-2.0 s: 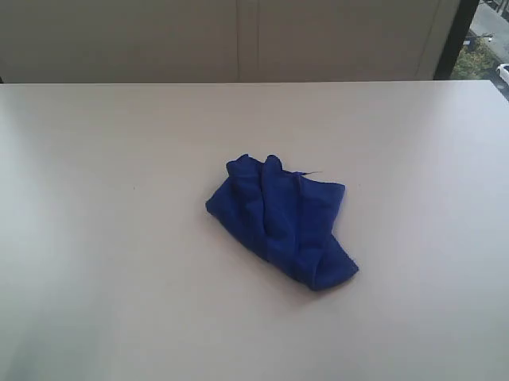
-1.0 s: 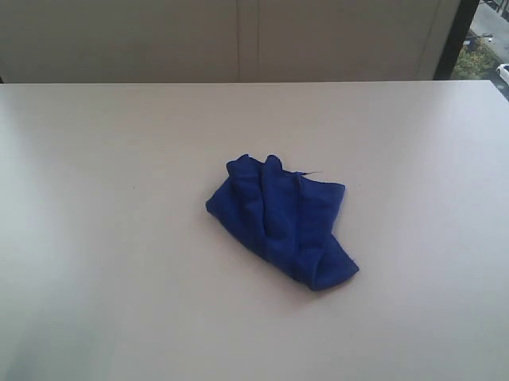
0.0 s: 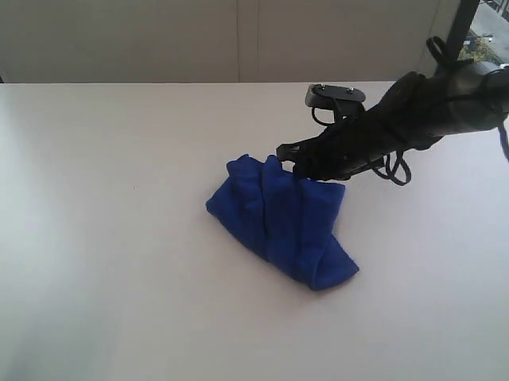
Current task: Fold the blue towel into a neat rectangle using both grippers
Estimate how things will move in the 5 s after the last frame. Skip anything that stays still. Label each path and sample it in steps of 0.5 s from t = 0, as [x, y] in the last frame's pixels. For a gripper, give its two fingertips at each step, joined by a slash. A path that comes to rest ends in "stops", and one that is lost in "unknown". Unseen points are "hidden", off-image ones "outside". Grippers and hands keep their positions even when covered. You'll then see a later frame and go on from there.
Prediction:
blue towel: [284, 221] [284, 221] [284, 221] [284, 220] [283, 219] [282, 218] [281, 218] [281, 218] [281, 218] [281, 218] [277, 208]
robot's left gripper: outside outside outside outside outside outside outside [58, 207]/[61, 206] [149, 179]/[152, 178] [188, 182]/[216, 166] [205, 176]/[220, 165]
robot's right gripper: [293, 175]/[310, 177] [294, 171]/[295, 172] [283, 175]/[284, 175] [285, 182]/[286, 182] [284, 184]/[285, 184] [217, 192]/[217, 192] [269, 194]/[270, 194] [300, 192]/[301, 192] [301, 193]/[302, 193] [301, 197]/[302, 197] [301, 198]/[301, 198]

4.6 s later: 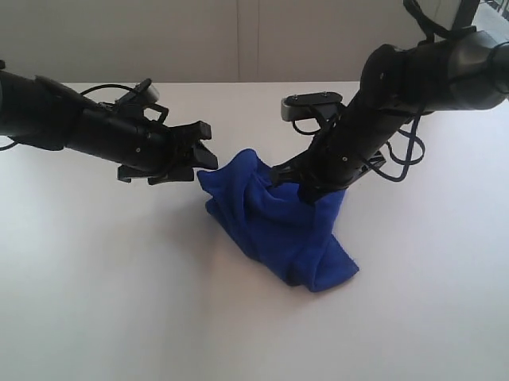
blue towel: [281, 218] [276, 205] [270, 192] [262, 275] [254, 357] [252, 318] [249, 282] [247, 249] [247, 243] stops
robot's left gripper: [193, 179]/[220, 162] [210, 174]/[218, 168] [169, 137]/[171, 136] outside outside [31, 177]/[35, 177] [64, 151]/[67, 150] [62, 159]/[65, 158] [38, 154]/[81, 148] [37, 156]/[41, 155] [53, 214]/[56, 214]
robot's right gripper: [301, 199]/[302, 199] [301, 198]/[301, 197] [346, 151]/[346, 151] outside outside [476, 170]/[477, 169] [446, 147]/[447, 147] [423, 160]/[424, 160] [433, 156]/[463, 155] [456, 157]/[457, 157] [429, 194]/[430, 194]

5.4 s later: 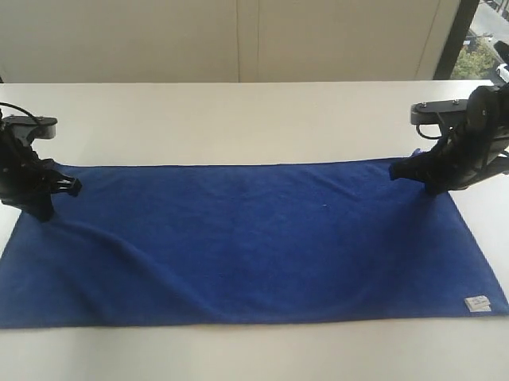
robot's left gripper: [43, 219]/[46, 219] [25, 172]/[28, 172] [10, 275]/[13, 275] [12, 299]/[15, 299] [5, 303]/[9, 303] [2, 305]/[5, 305] outside/[2, 303] outside outside outside outside
robot's right gripper: [430, 195]/[431, 195] [461, 142]/[461, 142] [465, 240]/[465, 240] [458, 271]/[458, 271] [463, 276]/[463, 276] [467, 279]/[467, 279] [468, 277]/[468, 277] [481, 199]/[482, 199] [496, 156]/[496, 156] [459, 147]/[460, 147] [418, 166]/[418, 166]

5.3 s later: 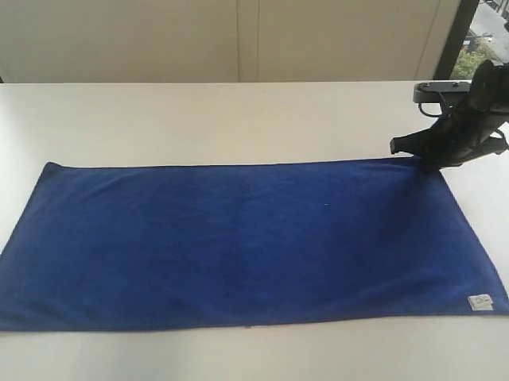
blue towel: [245, 245] [249, 243] [254, 242] [256, 240] [256, 240] [256, 240] [256, 240] [256, 240] [258, 240] [297, 237] [297, 235]
robot's right gripper: [425, 172]/[425, 172] [442, 172]/[442, 172] [465, 156]/[465, 156] [467, 215]/[478, 216] [462, 223]/[493, 226] [463, 223]/[492, 226] [461, 228]/[489, 230] [456, 229]/[483, 231] [471, 229]/[472, 229] outside outside

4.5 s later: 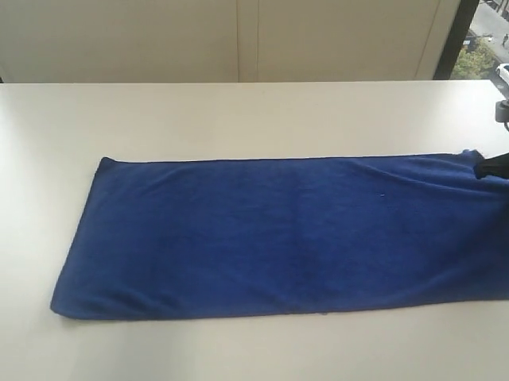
blue towel: [297, 237] [297, 235] [298, 234] [271, 230] [237, 227] [217, 233] [207, 237] stops
robot's right gripper: outside outside [486, 154]/[487, 154] [372, 122]/[373, 122] [264, 92]/[265, 91] [144, 173]/[145, 172] [121, 211]/[123, 211] [95, 203]/[130, 190] [203, 161]/[206, 160] [285, 152]/[286, 152] [300, 170]/[300, 170]

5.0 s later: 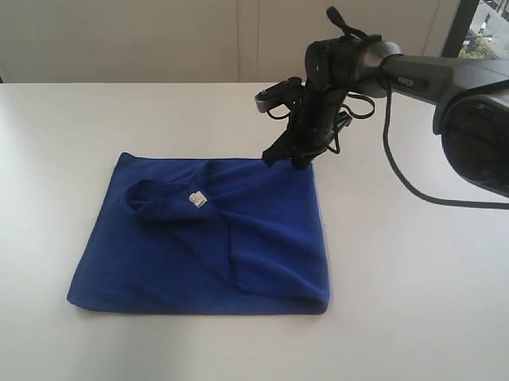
blue towel: [204, 237] [235, 244] [262, 252] [268, 258] [269, 259] [269, 259] [271, 257] [292, 240] [309, 227] stops
robot's right gripper: [300, 170]/[300, 170] [356, 198]/[357, 197] [391, 249]/[391, 249] [398, 272]/[398, 272] [337, 157]/[338, 157] [282, 160]/[282, 160] [287, 166]/[287, 166] [335, 160]/[335, 160] [362, 160]/[362, 160] [388, 141]/[388, 141] [414, 200]/[415, 200]

